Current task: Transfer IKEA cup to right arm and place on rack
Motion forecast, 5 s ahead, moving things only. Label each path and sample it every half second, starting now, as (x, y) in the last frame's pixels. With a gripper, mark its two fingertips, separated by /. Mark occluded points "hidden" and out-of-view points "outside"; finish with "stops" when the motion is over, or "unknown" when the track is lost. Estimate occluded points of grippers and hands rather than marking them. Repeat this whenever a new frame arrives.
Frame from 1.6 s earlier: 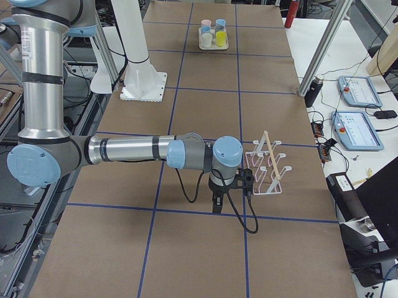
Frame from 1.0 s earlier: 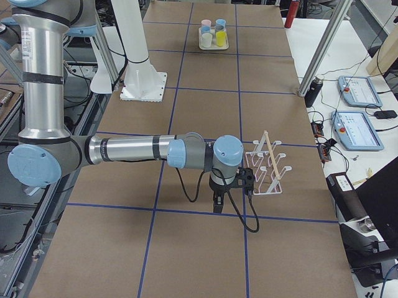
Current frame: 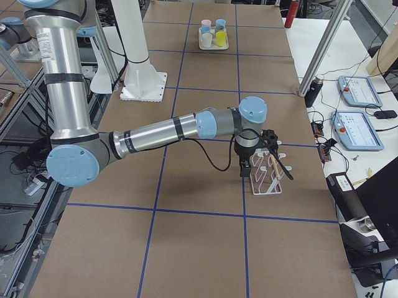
light blue cup: (220, 25) (220, 25) (220, 25) (220, 25) (220, 25) (220, 25) (220, 25) (220, 25) (223, 21) (231, 14) (245, 2)
robot's left gripper: outside (234, 3)/(231, 7) (227, 6)/(224, 11) (225, 12)/(222, 17) (223, 16)/(221, 20) (223, 18)/(220, 22) (222, 20)/(220, 22) (221, 21)/(220, 22) (221, 21)/(221, 21) (230, 6)/(230, 6) outside
robot's right gripper: (239, 156)/(242, 175) (248, 138)/(252, 156) (251, 126)/(258, 143) (253, 117)/(259, 134) (253, 115)/(259, 131) (253, 115)/(259, 131) (253, 114)/(259, 131) (253, 114)/(259, 130) (254, 112)/(260, 129) (258, 103)/(263, 119) (264, 90)/(267, 105)

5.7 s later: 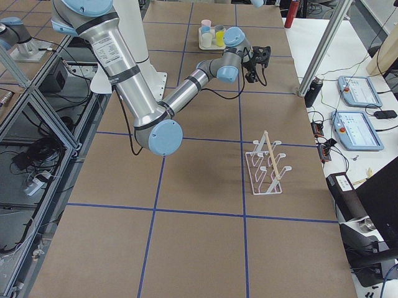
light blue cup: (257, 1) (254, 6) (249, 15) (248, 20) (249, 22) (249, 25) (248, 26) (247, 28) (246, 29) (246, 29) (259, 43)
robot's left gripper: outside (250, 3)/(250, 3) (245, 20)/(245, 20) (243, 19)/(243, 19) (244, 23)/(244, 23) (243, 27)/(243, 26) (240, 30)/(241, 30) (238, 33)/(238, 33) (237, 33)/(237, 33) (236, 35)/(237, 32) (231, 39)/(239, 25)
robot's right gripper: (261, 66)/(257, 82) (255, 46)/(251, 64) (252, 32)/(248, 50) (251, 25)/(247, 44) (250, 19)/(245, 38) (249, 18)/(245, 37) (250, 19)/(245, 37) (251, 20)/(246, 38) (251, 20)/(246, 38) (252, 22)/(247, 36) (256, 24)/(252, 37)

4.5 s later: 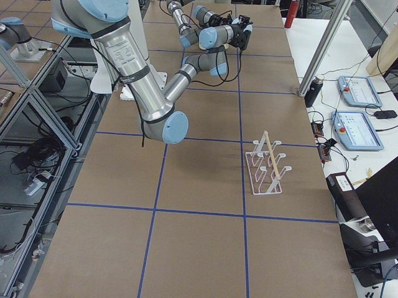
light blue cup: (246, 29) (260, 44) (273, 59) (286, 75) (280, 111) (271, 151) (266, 155) (263, 156) (262, 159) (264, 163) (265, 165)
robot's left gripper: (235, 35)/(237, 32) (231, 40)/(239, 25) (232, 39)/(240, 22) (236, 39)/(242, 22) (238, 37)/(242, 22) (233, 30)/(237, 18) (232, 31)/(236, 19) (232, 32)/(236, 21) (231, 32)/(235, 22) stops
robot's right gripper: (252, 23)/(248, 36) (256, 24)/(253, 37) (278, 31)/(274, 45) (293, 66)/(291, 81) (289, 121)/(291, 133) (280, 145)/(283, 157) (274, 148)/(276, 160) (271, 146)/(273, 158) (271, 151)/(273, 163) (273, 154)/(274, 165) (275, 156)/(276, 168)

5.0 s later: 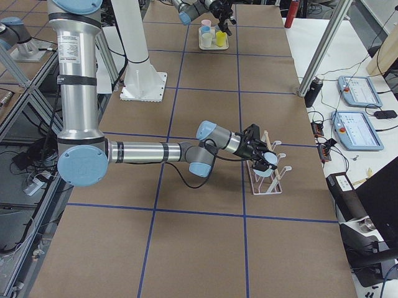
light blue cup: (266, 165) (265, 166) (264, 168) (260, 173) stops
robot's left gripper: (231, 34)/(235, 24) (231, 35)/(235, 24) (231, 35)/(235, 24) (231, 35)/(235, 24) (230, 31)/(234, 21) (228, 21)/(228, 16) (223, 11)/(220, 11) (222, 8)/(217, 12) (222, 11)/(216, 17) (225, 16)/(218, 22) (227, 19)/(221, 25)
robot's right gripper: (275, 156)/(276, 167) (274, 158)/(275, 169) (273, 159)/(274, 171) (271, 154)/(272, 171) (269, 142)/(272, 159) (263, 115)/(265, 133) (257, 91)/(257, 110) (255, 72)/(254, 91) (250, 62)/(249, 81) (248, 58)/(247, 77) (250, 56)/(248, 75)

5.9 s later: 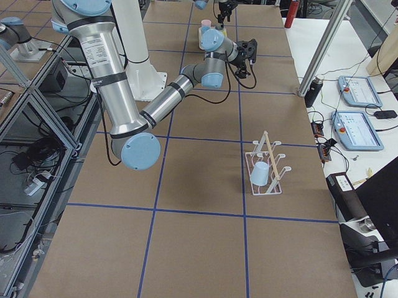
grey cup: (220, 31) (220, 31) (220, 31) (220, 31) (219, 30) (218, 30) (218, 29) (230, 17) (242, 10) (251, 7) (250, 14)
robot's left gripper: (228, 21)/(222, 27) (227, 22)/(221, 28) (226, 24)/(221, 29) (225, 27)/(221, 29) (224, 27)/(221, 29) (222, 27)/(221, 28) (220, 25)/(219, 25) (230, 12)/(229, 12) (242, 6)/(242, 6) (249, 2)/(250, 2) (249, 11)/(249, 10)

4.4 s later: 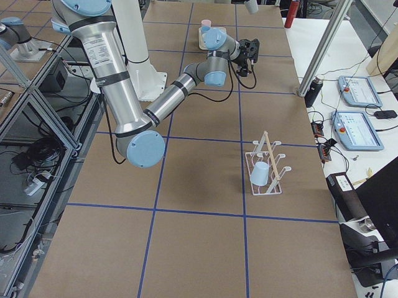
grey cup: (251, 6) (250, 12) (250, 19) (250, 18) (250, 16) (248, 20) (245, 24) (242, 27) (240, 29) stops
robot's left gripper: (249, 2)/(249, 2) (249, 8)/(250, 7) (246, 20)/(246, 20) (244, 23)/(244, 22) (245, 21)/(245, 20) (242, 25)/(242, 24) (237, 30)/(238, 29) (235, 31)/(235, 31) (233, 33)/(233, 33) stops
robot's right gripper: (253, 53)/(250, 72) (252, 52)/(249, 71) (249, 47)/(245, 65) (248, 28)/(243, 47) (242, 19)/(238, 37) stops

